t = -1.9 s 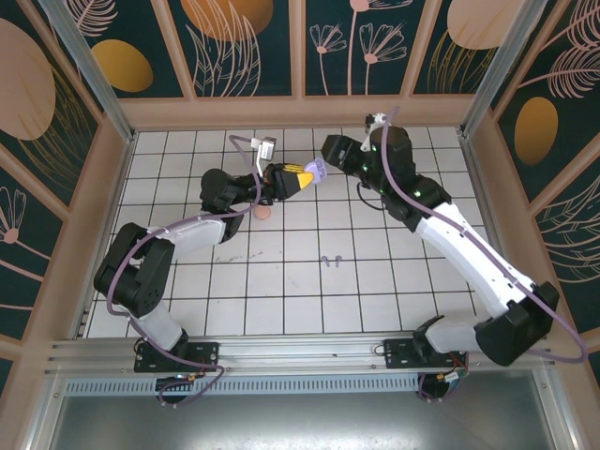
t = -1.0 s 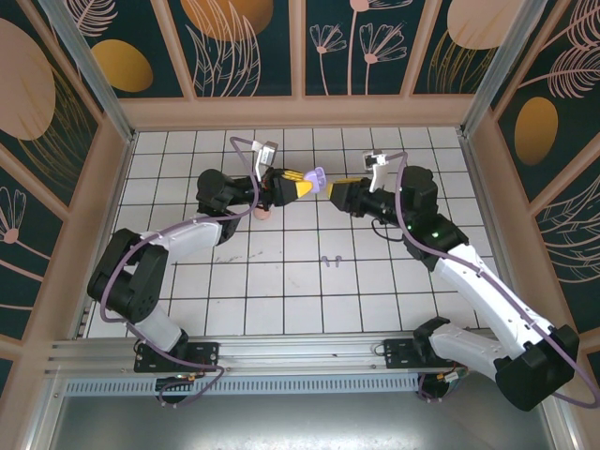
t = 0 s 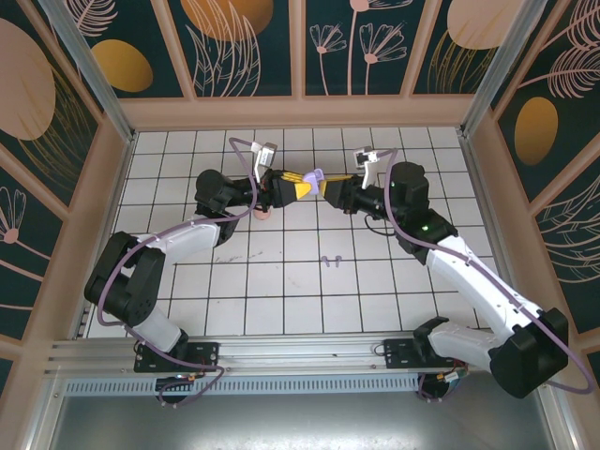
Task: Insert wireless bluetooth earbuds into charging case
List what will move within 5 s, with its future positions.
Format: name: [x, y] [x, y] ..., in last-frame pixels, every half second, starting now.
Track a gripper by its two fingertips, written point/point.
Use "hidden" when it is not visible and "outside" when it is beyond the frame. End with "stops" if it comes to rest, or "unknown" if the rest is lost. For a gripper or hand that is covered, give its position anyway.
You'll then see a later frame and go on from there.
purple charging case: [313, 181] [318, 177] [323, 173] [326, 175] [327, 187] [320, 201] [310, 202] [310, 201] [307, 195] [299, 188] [276, 170]
robot's left gripper: [312, 184]/[311, 186] [312, 184]/[311, 186] [312, 178]/[314, 184] [300, 164]/[309, 176] [306, 177]/[313, 190] [308, 196]/[310, 208] [310, 201]/[311, 210] [309, 203]/[310, 208] [311, 205]/[311, 208] [298, 189]/[300, 192] [272, 172]/[275, 175]
robot's right gripper: [321, 180]/[327, 177] [321, 178]/[321, 178] [327, 173]/[327, 173] [340, 169]/[341, 169] [338, 183]/[338, 183] [329, 193]/[329, 193] [317, 196]/[317, 195] [319, 193]/[319, 193] [318, 191]/[329, 183] [336, 202]/[352, 196] [324, 249]/[338, 246]

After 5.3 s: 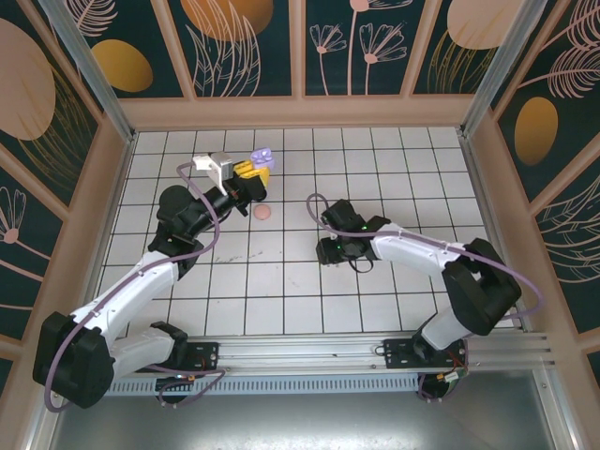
purple charging case: [262, 159] [262, 159] [261, 159] [261, 161] [261, 168] [266, 182] [274, 192] [277, 193] stops
robot's left gripper: [262, 165]/[266, 168] [261, 164]/[265, 167] [261, 164]/[264, 167] [260, 164]/[264, 167] [260, 165]/[264, 168] [265, 190]/[269, 194] [273, 195]/[276, 200] [277, 197]/[281, 202] stops
robot's right gripper: [321, 252]/[333, 248] [316, 256]/[327, 251] [319, 258]/[328, 253] [319, 257]/[327, 253] [320, 250]/[324, 248] [312, 186]/[317, 184] [297, 168]/[303, 165] [282, 175]/[288, 171] [274, 181]/[279, 178] stops

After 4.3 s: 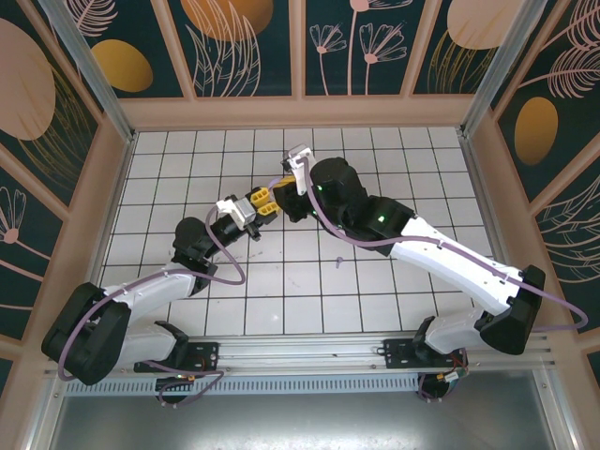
robot's right gripper: [275, 182]/[280, 179] [276, 183]/[280, 180] [277, 176]/[281, 173] [276, 177]/[280, 175] [279, 179]/[282, 177] [281, 181]/[284, 179] [282, 180]/[284, 179] [278, 185]/[281, 183] [267, 191]/[284, 179] [315, 172]/[338, 170] [346, 236]/[366, 242]

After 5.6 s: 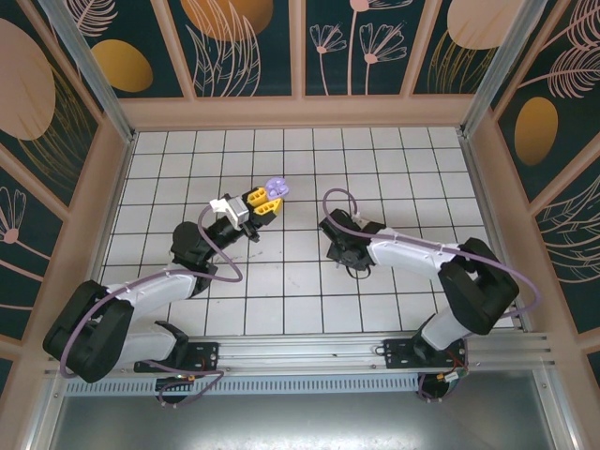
robot's right gripper: [336, 248]/[351, 253] [334, 251]/[345, 254] [333, 252]/[343, 256] [335, 254]/[343, 256] [334, 250]/[339, 251] [329, 202]/[334, 204] [317, 154]/[323, 154] [288, 166]/[293, 165] [284, 167]/[290, 166] [285, 170]/[290, 169] [282, 177]/[287, 176]

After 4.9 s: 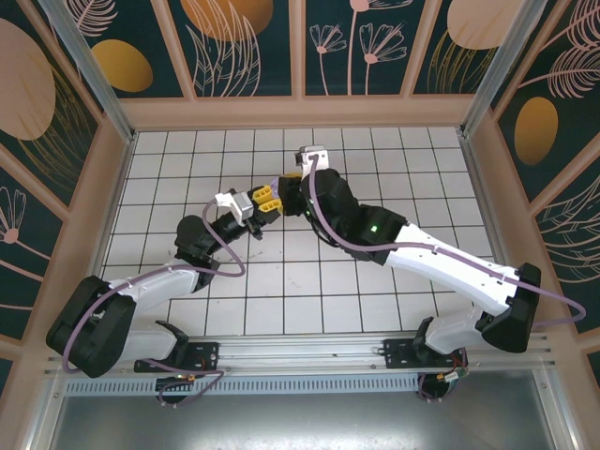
purple charging case: [280, 188] [281, 187] [282, 189] [285, 195] [286, 203] [284, 204] [279, 221] [263, 236] [259, 235] stops
robot's left gripper: [281, 191]/[285, 196] [282, 192]/[285, 197] [282, 192]/[285, 197] [285, 200]/[288, 205] [288, 205]/[291, 210] [284, 201]/[287, 206] [277, 221]/[280, 222] [260, 242]/[263, 242] [259, 239]/[263, 238] [242, 236]/[256, 233] [210, 202]/[240, 196]
robot's right gripper: [283, 174]/[288, 173] [275, 182]/[294, 178] [293, 155]/[315, 153] [285, 159]/[302, 157] [287, 176]/[291, 175] [329, 187]/[336, 187] [338, 219]/[346, 220] [340, 216]/[348, 217] [340, 216]/[350, 217] [339, 211]/[353, 212] [359, 184]/[395, 191]

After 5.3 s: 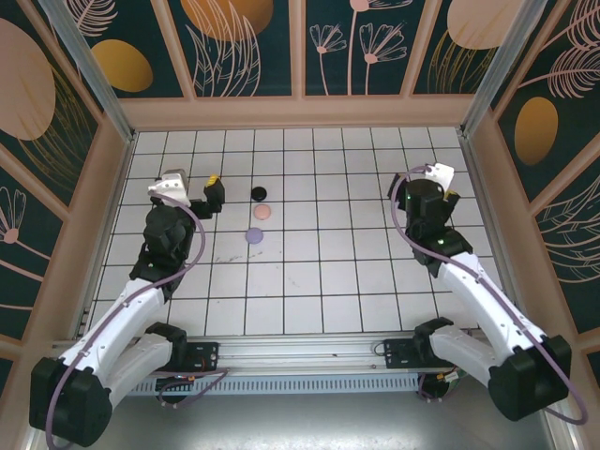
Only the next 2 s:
robot's left gripper: [175, 179]/[212, 176] [155, 204]/[191, 198] [166, 208]/[200, 207] [162, 202]/[195, 199] [162, 202]/[196, 199]
robot's right gripper: [407, 175]/[444, 187] [412, 198]/[445, 206] [412, 205]/[444, 211] [408, 202]/[441, 206] [407, 201]/[440, 205]

